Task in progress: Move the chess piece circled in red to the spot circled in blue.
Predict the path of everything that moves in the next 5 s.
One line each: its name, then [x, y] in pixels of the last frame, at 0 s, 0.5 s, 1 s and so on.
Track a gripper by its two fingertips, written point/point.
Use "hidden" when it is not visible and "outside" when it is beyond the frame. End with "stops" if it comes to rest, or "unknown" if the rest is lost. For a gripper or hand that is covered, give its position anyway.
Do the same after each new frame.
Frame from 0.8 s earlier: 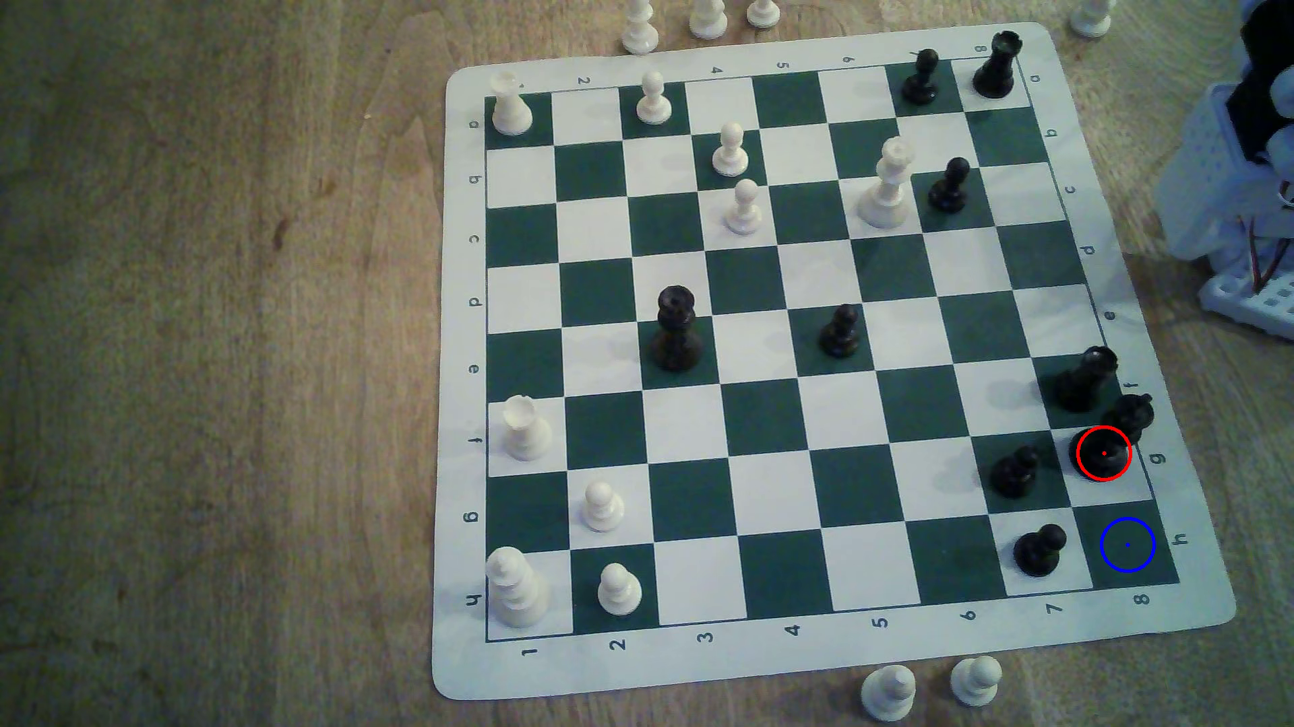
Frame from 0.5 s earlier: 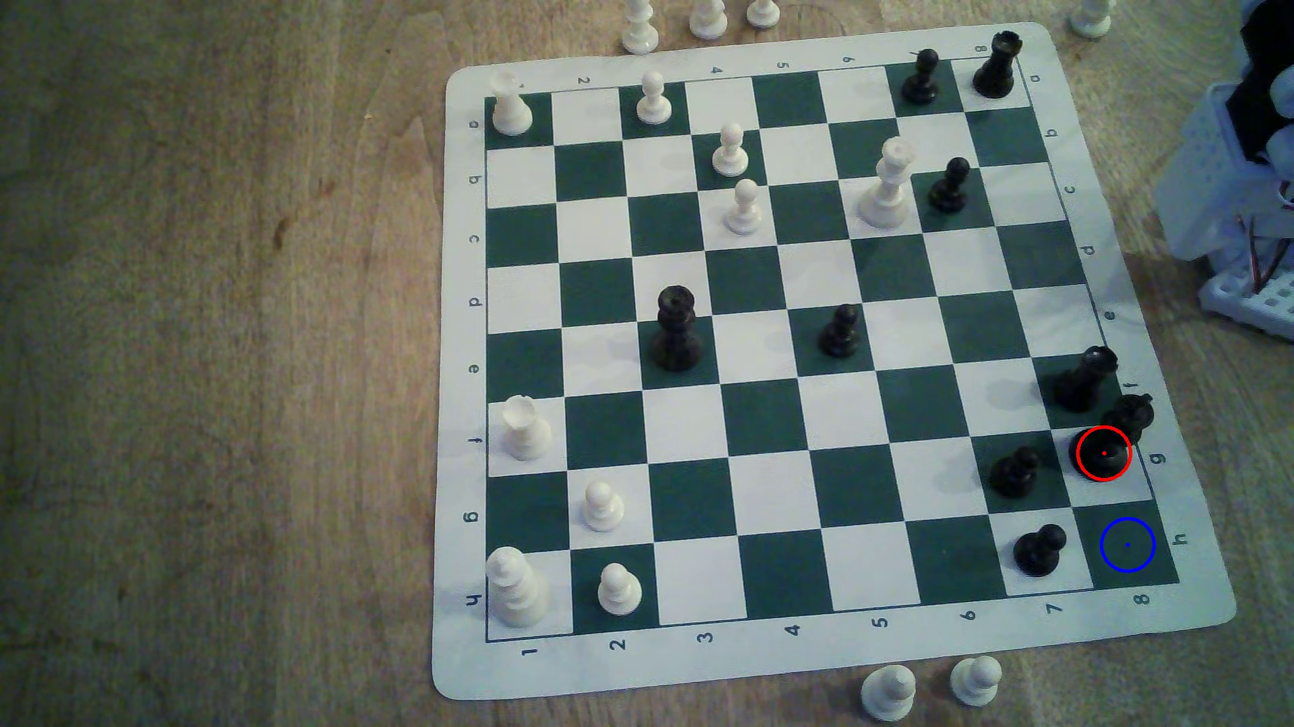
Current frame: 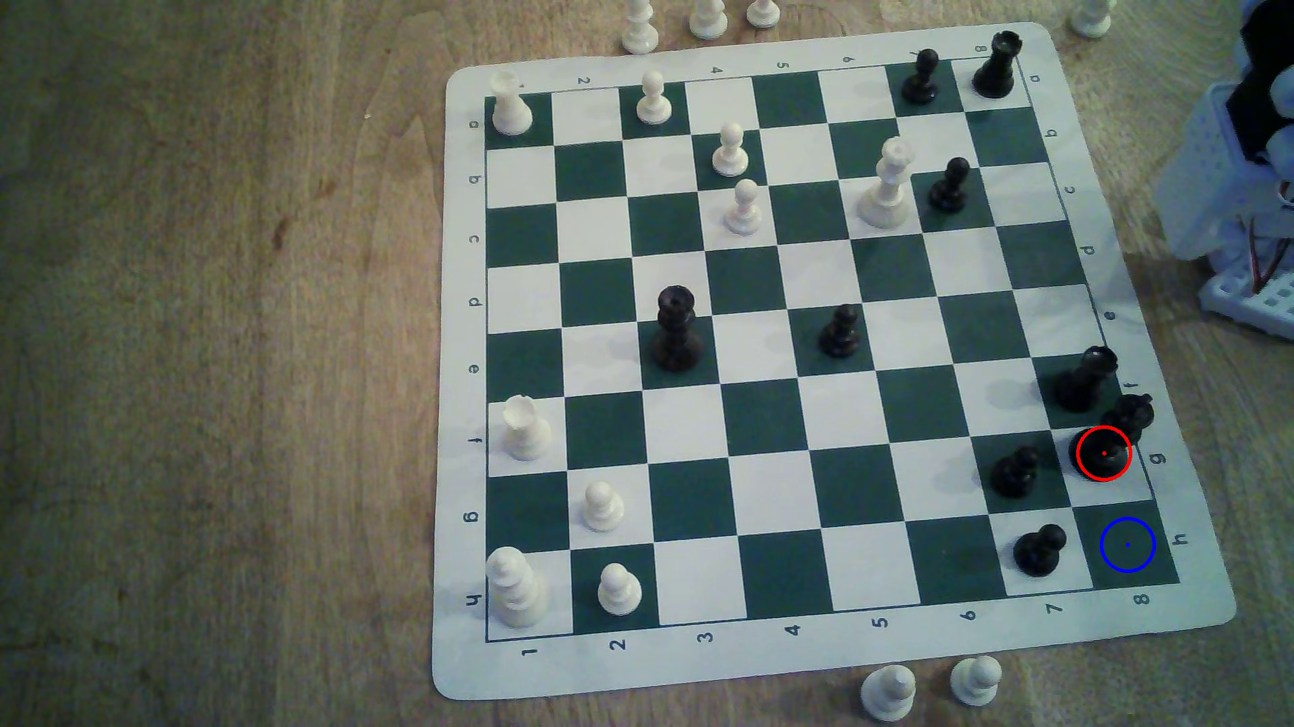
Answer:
black chess king: [1112, 438] [1112, 438] [1112, 438] [1112, 438] [1112, 438] [1112, 438] [1112, 438] [1109, 438] [1112, 438] [1121, 436] [1136, 450]
gripper: outside outside outside [998, 104]/[998, 104] [1112, 350]/[1111, 349] [1169, 373]/[1134, 347] [1167, 423]/[1132, 398] [1134, 429]/[1104, 405] [1145, 440]/[1117, 418] [1148, 447]/[1134, 437] [1166, 463]/[1151, 453]

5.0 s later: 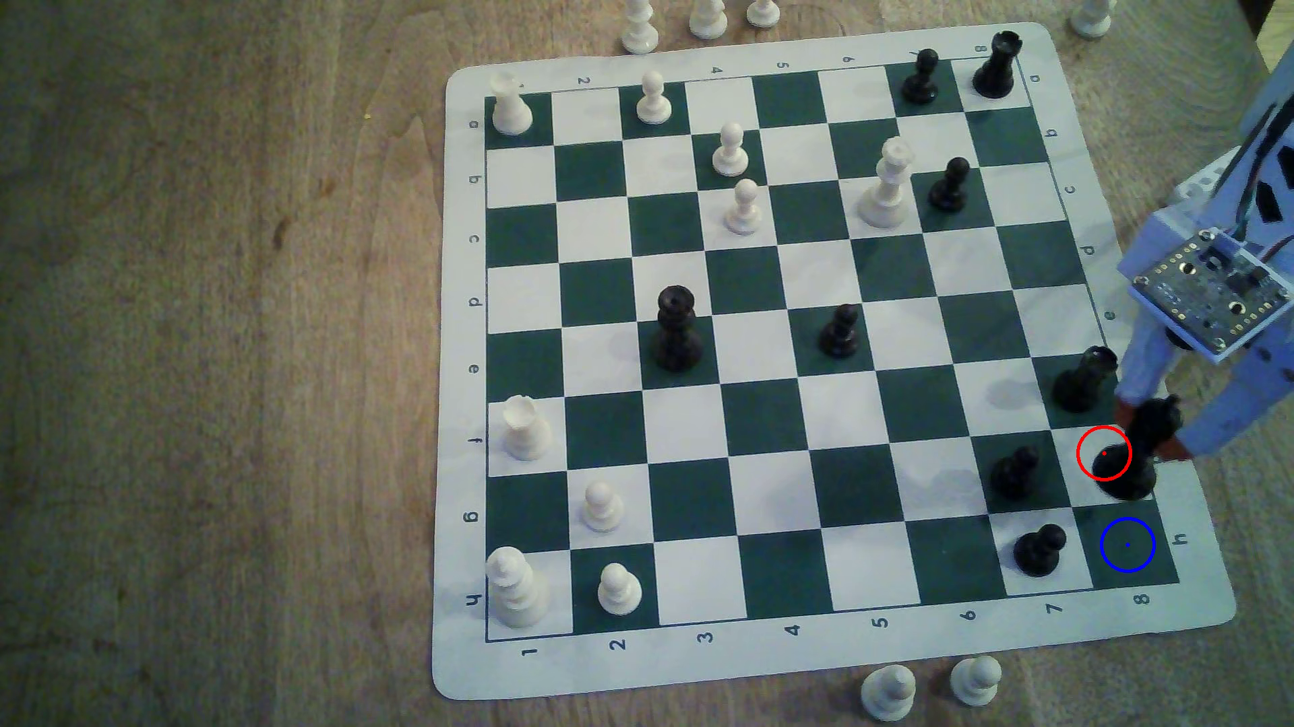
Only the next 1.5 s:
black chess king: [1136, 450] [1155, 518] [1144, 526] [1140, 525]
gripper: [1166, 463]/[1151, 453] [1197, 540]/[1180, 530] [1177, 542]/[1161, 532] [1180, 543]/[1165, 533]

